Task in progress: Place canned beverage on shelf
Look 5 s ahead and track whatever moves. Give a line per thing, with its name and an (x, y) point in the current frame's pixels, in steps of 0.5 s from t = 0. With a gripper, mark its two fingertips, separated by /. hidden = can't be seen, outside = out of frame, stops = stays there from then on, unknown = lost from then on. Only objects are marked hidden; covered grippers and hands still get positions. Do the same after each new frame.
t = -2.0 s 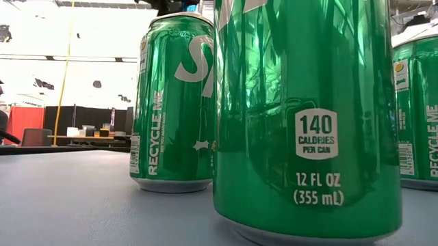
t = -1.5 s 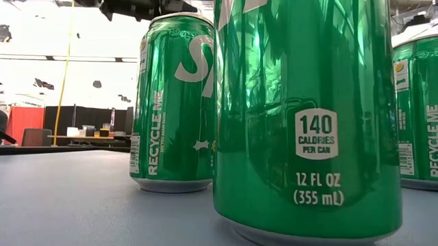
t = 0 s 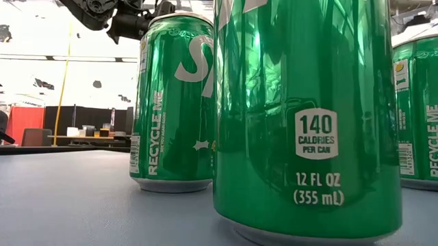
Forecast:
robot's left gripper: (201, 45)/(202, 33) (200, 47)/(201, 35) (199, 52)/(200, 36) (193, 57)/(195, 42) (176, 53)/(178, 37) (175, 64)/(178, 55) (179, 67)/(181, 62) (181, 65)/(183, 60) (181, 65)/(183, 60) (175, 64)/(177, 59) outside

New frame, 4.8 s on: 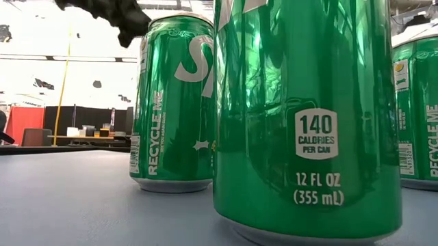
green Sprite can: (428, 110) (428, 110) (428, 110) (428, 110) (428, 110) (427, 110) (424, 101) (419, 67) hidden hidden hidden
robot's left gripper: (159, 31)/(159, 22) outside outside outside outside outside outside outside outside outside outside
robot's right gripper: outside outside outside/(364, 2) outside/(379, 58) outside/(363, 70) outside/(374, 75) (415, 63)/(379, 73) outside/(364, 16) outside outside/(278, 5) (256, 20)/(264, 26)

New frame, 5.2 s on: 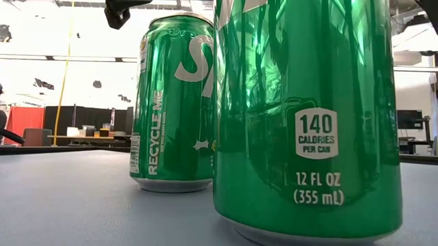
robot's left gripper: outside outside outside (152, 0)/outside (152, 0)/outside (152, 0)/outside (152, 0)/outside (152, 0)/outside (152, 0)/outside (151, 4)/outside (150, 6)/outside
robot's right gripper: (251, 20)/(259, 27) (253, 27)/(261, 32) (253, 27)/(261, 32) (253, 27)/(261, 33) (249, 31)/(259, 38) (249, 29)/(261, 38) (251, 22)/(263, 32) outside (284, 38)/(284, 38) (270, 42)/(270, 42) (268, 38)/(268, 38)

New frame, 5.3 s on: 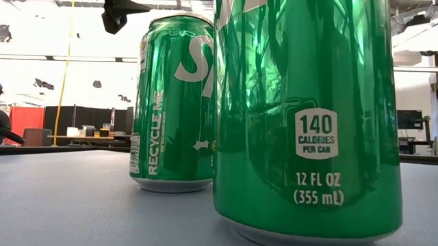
green Sprite can: (305, 103) (305, 103) (305, 103) (305, 103) (305, 103) (305, 103) (321, 103) (360, 103) (399, 103) (407, 103) (407, 103)
robot's left gripper: (150, 7)/outside (150, 7)/outside (150, 7)/outside outside outside outside outside outside outside outside outside
robot's right gripper: (256, 33)/(256, 33) (253, 40)/(253, 40) (253, 41)/(253, 41) outside outside outside outside/(268, 48) (231, 13)/(256, 52) (239, 18)/(241, 21) outside outside

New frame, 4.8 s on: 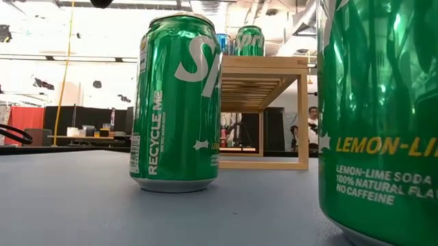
green Sprite can: (407, 103) (407, 103) (405, 103) (403, 103) (402, 103) (395, 103) (387, 103) (386, 103) (387, 103) (387, 101) (355, 17)
robot's right gripper: outside outside outside outside/(353, 7) outside/(346, 20) outside/(361, 42) (395, 16)/(376, 93) outside/(361, 53) (334, 7)/(344, 55) (339, 9)/(343, 48) outside

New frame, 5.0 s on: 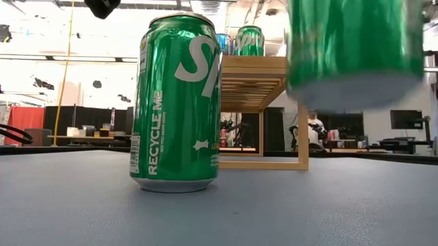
green Sprite can: (355, 17) (276, 0) (248, 14) (246, 18) (236, 26) (236, 26) (236, 26) (235, 26) (237, 26) (240, 26) (242, 26)
robot's left gripper: outside outside outside outside outside outside (202, 28)/(203, 8) (222, 42)/(223, 23) (229, 40)/(225, 19) (228, 40)/(224, 23) (227, 43)/(224, 26)
robot's right gripper: outside outside outside/(253, 10) (244, 11)/(250, 22) (237, 11)/(246, 26) outside outside outside outside outside (289, 4)/(296, 13)

